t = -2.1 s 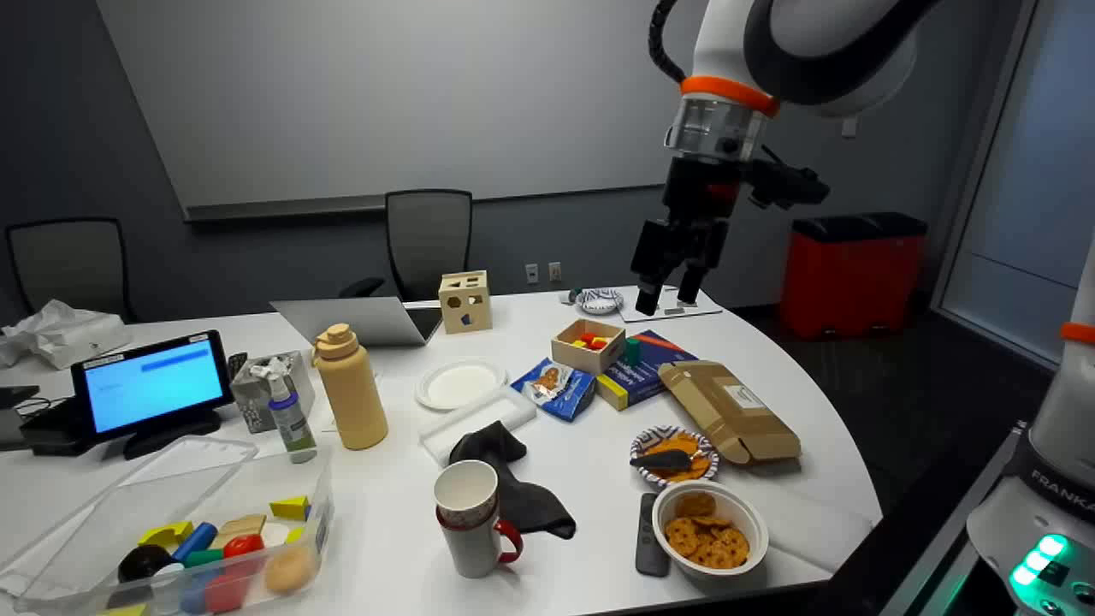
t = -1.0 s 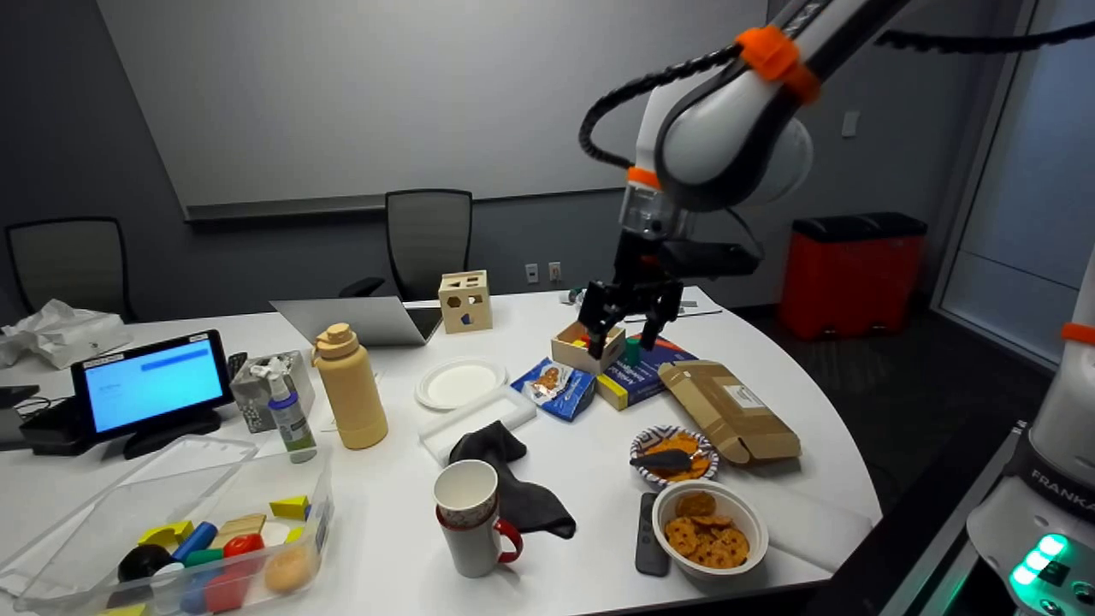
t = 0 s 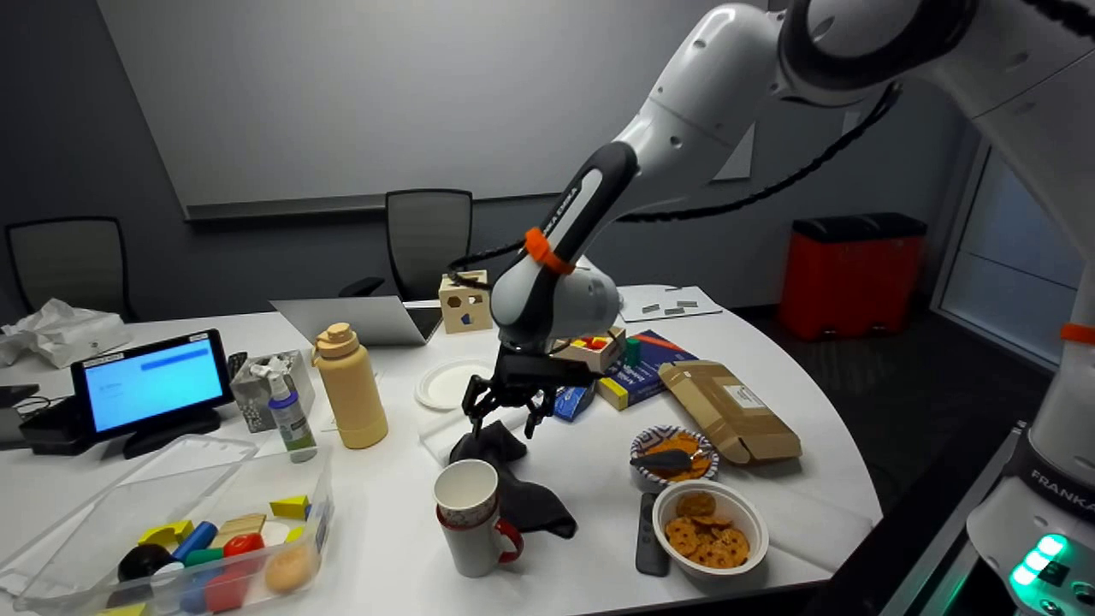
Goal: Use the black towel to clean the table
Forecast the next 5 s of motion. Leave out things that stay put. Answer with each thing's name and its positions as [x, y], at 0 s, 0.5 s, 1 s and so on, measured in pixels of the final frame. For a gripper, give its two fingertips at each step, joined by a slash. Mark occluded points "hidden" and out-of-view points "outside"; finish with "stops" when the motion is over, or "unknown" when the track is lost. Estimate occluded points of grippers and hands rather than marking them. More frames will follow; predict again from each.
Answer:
black towel: [505, 481] [504, 482] [503, 482] [514, 478] [531, 471] [548, 464] [545, 475] [544, 484] [570, 473] [595, 463] [593, 493]
gripper: [527, 434]/[479, 436] [509, 457]/[461, 459] [496, 476]/[470, 478] [492, 481]/[490, 482] [534, 473]/[531, 474] [567, 454]/[564, 454] [542, 448]/[540, 448] [547, 485]/[544, 485] [589, 463]/[587, 464] [604, 446]/[602, 446] [584, 480]/[582, 480]

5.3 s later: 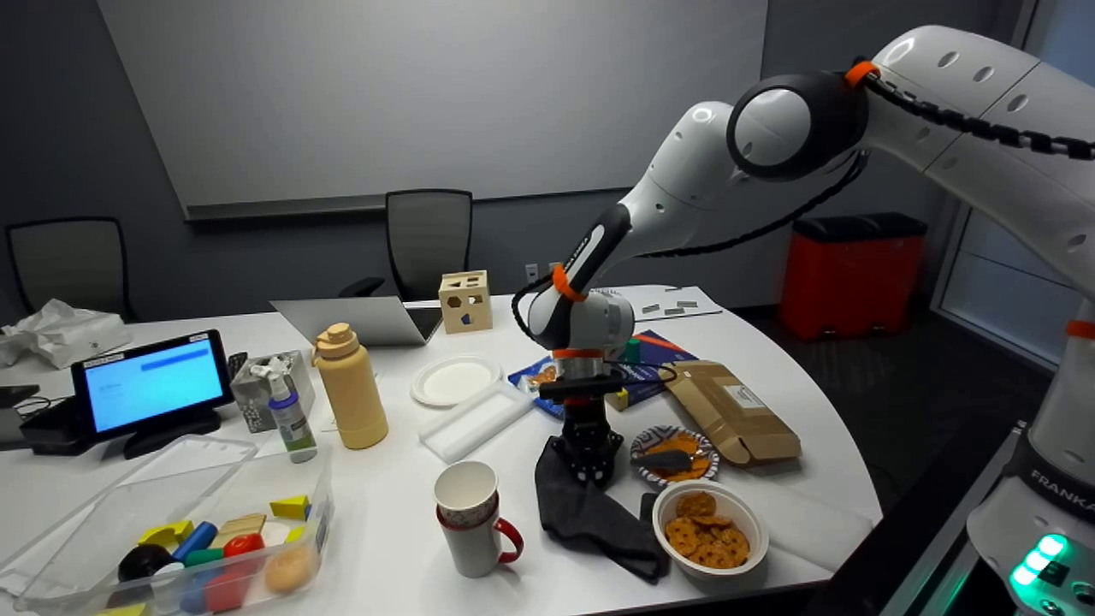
black towel: [590, 510] [610, 489] [596, 486] [562, 527] [563, 542] [565, 497] [553, 479] [529, 492] [510, 505] [539, 497] [579, 467]
white rectangular tray: [476, 423] [476, 423] [476, 423] [476, 423] [476, 423] [476, 423] [470, 427] [458, 435] [448, 441] stops
gripper: [596, 494]/[593, 494] [629, 473]/[626, 474] [607, 465]/[605, 465] [572, 507]/[569, 507] [577, 533]/[575, 533] [573, 488]/[571, 488] [569, 447]/[567, 447] [531, 464]/[529, 464] [520, 493]/[517, 493] [553, 484]/[551, 485] [593, 447]/[591, 448]

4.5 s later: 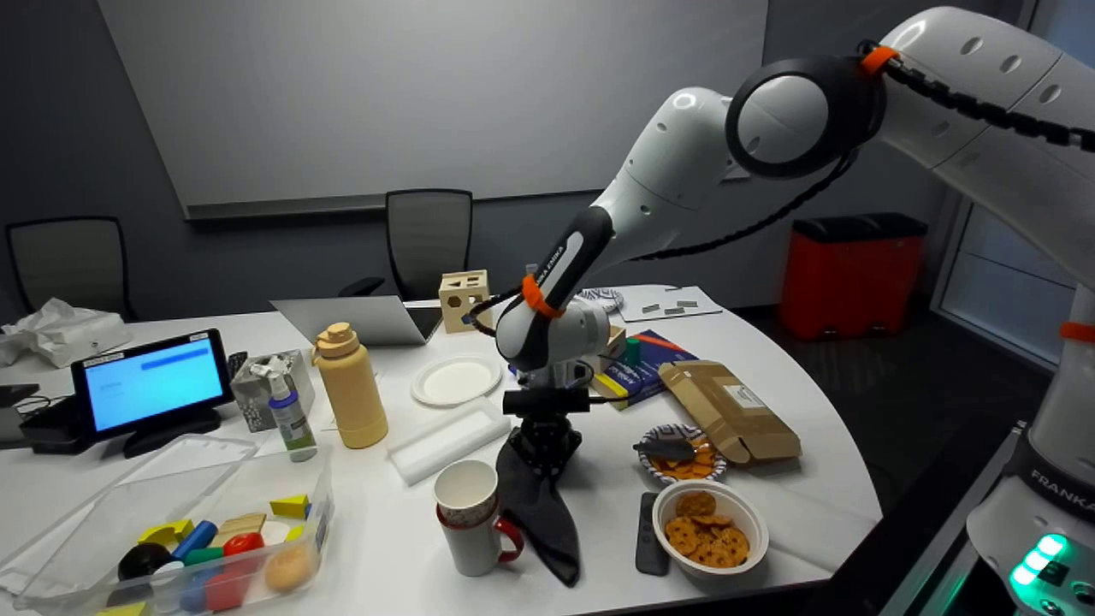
black towel: [536, 500] [580, 466] [575, 476] [573, 511] [570, 532] [554, 480] [527, 481] [522, 486] [558, 500] [579, 530] [567, 517]
white rectangular tray: [448, 441] [448, 441] [448, 441] [448, 441] [448, 441] [446, 442] [432, 447] [418, 451] stops
gripper: [549, 486]/[547, 486] [592, 449]/[590, 449] [585, 459]/[583, 459] [585, 522]/[582, 522] [574, 515]/[572, 515] [565, 457]/[563, 457] [533, 466]/[531, 466] [525, 477]/[523, 477] [567, 471]/[564, 471] [584, 507]/[581, 508] [578, 492]/[575, 493]

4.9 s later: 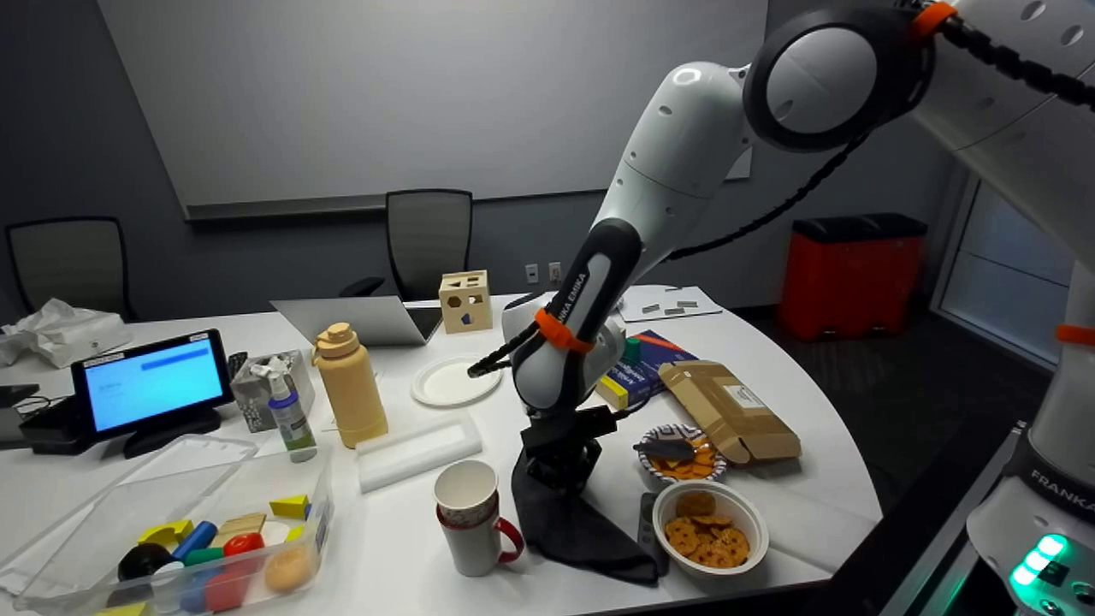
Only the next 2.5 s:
black towel: [570, 520] [551, 499] [531, 480] [498, 462] [451, 461] [434, 476]
white rectangular tray: [417, 452] [417, 452] [417, 452] [417, 452] [400, 456] [393, 458]
gripper: [576, 499]/[574, 500] [566, 458]/[564, 459] [537, 460]/[535, 460] [481, 430]/[479, 430] [438, 416]/[436, 416] [434, 419]/[415, 414]

